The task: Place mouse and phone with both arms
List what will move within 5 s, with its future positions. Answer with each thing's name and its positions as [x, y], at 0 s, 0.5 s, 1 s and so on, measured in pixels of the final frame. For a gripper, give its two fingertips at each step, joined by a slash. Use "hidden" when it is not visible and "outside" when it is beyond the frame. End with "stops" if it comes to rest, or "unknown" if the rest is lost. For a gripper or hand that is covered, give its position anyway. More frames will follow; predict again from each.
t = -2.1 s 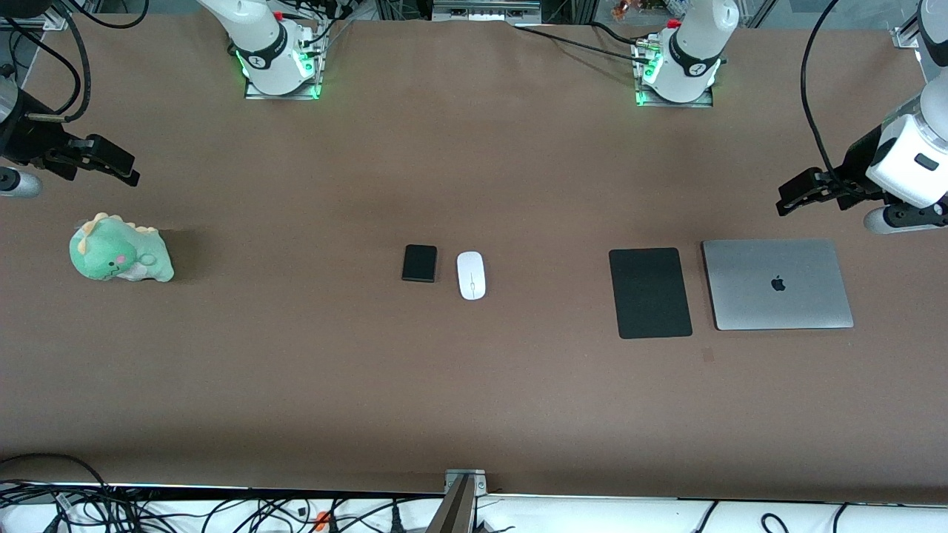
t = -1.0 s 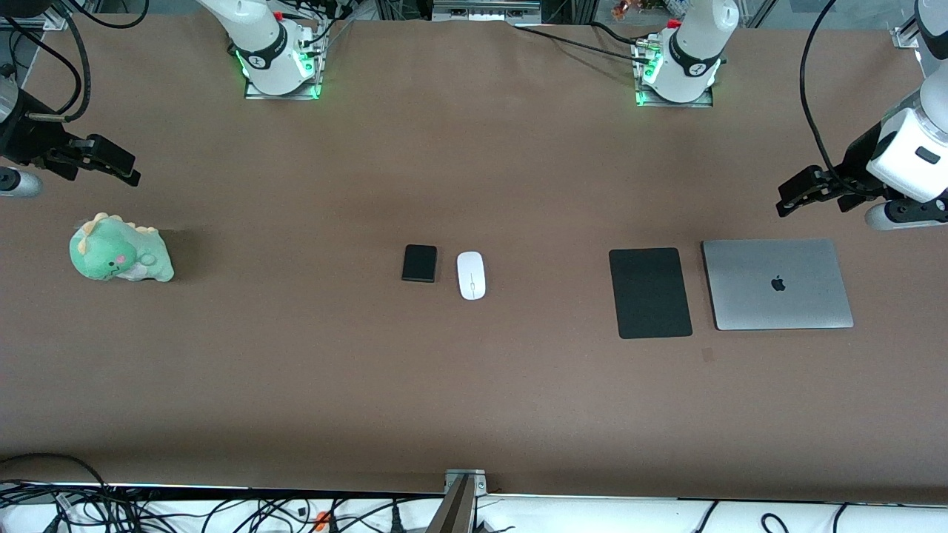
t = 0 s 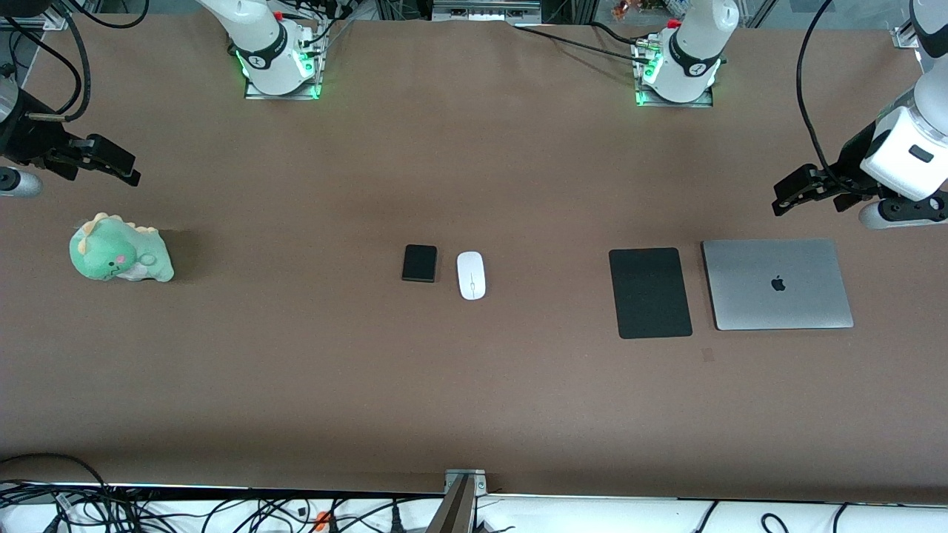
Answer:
white computer mouse: [471, 275] [471, 275] [471, 275] [471, 275] [471, 275] [471, 275] [471, 275] [471, 275] [472, 277] [474, 281] [494, 295]
robot's left gripper: [777, 209]/[834, 205] [777, 209]/[834, 205] [773, 207]/[830, 204] [768, 206]/[824, 203] [703, 204]/[758, 207] [611, 234]/[659, 233] [503, 259]/[544, 253] [461, 265]/[499, 258] [448, 260]/[486, 255] [455, 263]/[485, 260] [471, 281]/[496, 279]
robot's right gripper: [78, 175]/[134, 181] [78, 175]/[134, 181] [78, 175]/[134, 181] [80, 174]/[136, 179] [104, 175]/[159, 179] [126, 188]/[178, 192] [154, 215]/[203, 218] [160, 220]/[209, 223] [164, 219]/[212, 225] [172, 220]/[218, 225] [175, 220]/[222, 225]

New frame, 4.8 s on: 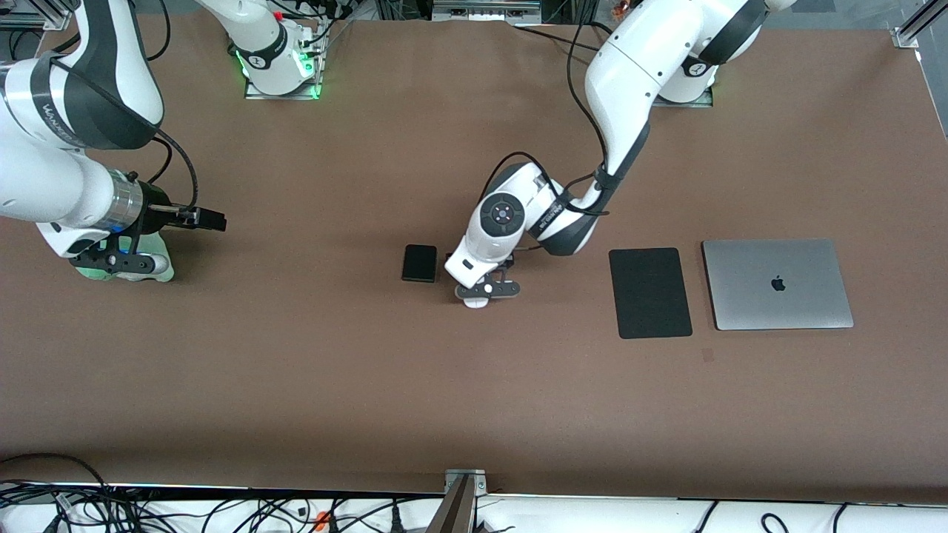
white computer mouse: [476, 284] [538, 321] [630, 308] [641, 303] [651, 297] [658, 293] stops
small black phone: [419, 264] [419, 264] [419, 264] [419, 264] [419, 264] [419, 264] [419, 264] [404, 266] [328, 278] [258, 277] [218, 270]
robot's left gripper: [461, 269]/[485, 268] [522, 303]/[548, 301] [615, 292]/[641, 292] [640, 279]/[664, 279] [655, 288]/[694, 288] [721, 274]/[767, 274] [774, 236]/[830, 240] [820, 210]/[884, 214] [810, 208]/[873, 213] stops
robot's right gripper: [174, 220]/[221, 225] [185, 225]/[231, 229] [268, 244]/[313, 251] [348, 251]/[390, 256] [389, 255]/[428, 261] [397, 265]/[434, 269] [403, 266]/[434, 269] [388, 272]/[419, 273] [308, 290]/[341, 286] [223, 280]/[256, 278] [209, 271]/[241, 270]

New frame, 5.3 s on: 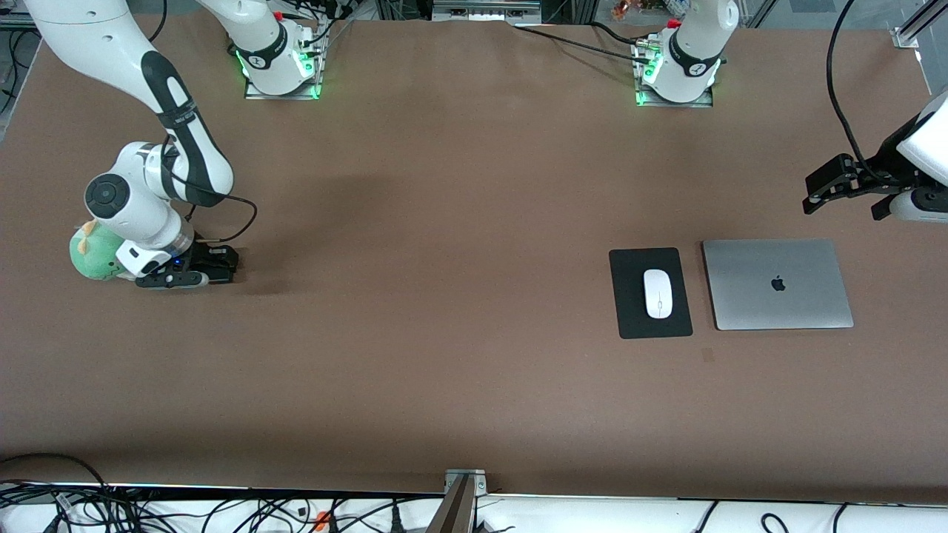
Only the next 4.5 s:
robot's right gripper: [199, 269]/[230, 268] [190, 270]/[228, 268] [173, 271]/[214, 269] [140, 248]/[185, 244] [101, 207]/[152, 204] [53, 173]/[110, 171] [58, 167]/[115, 167] stops

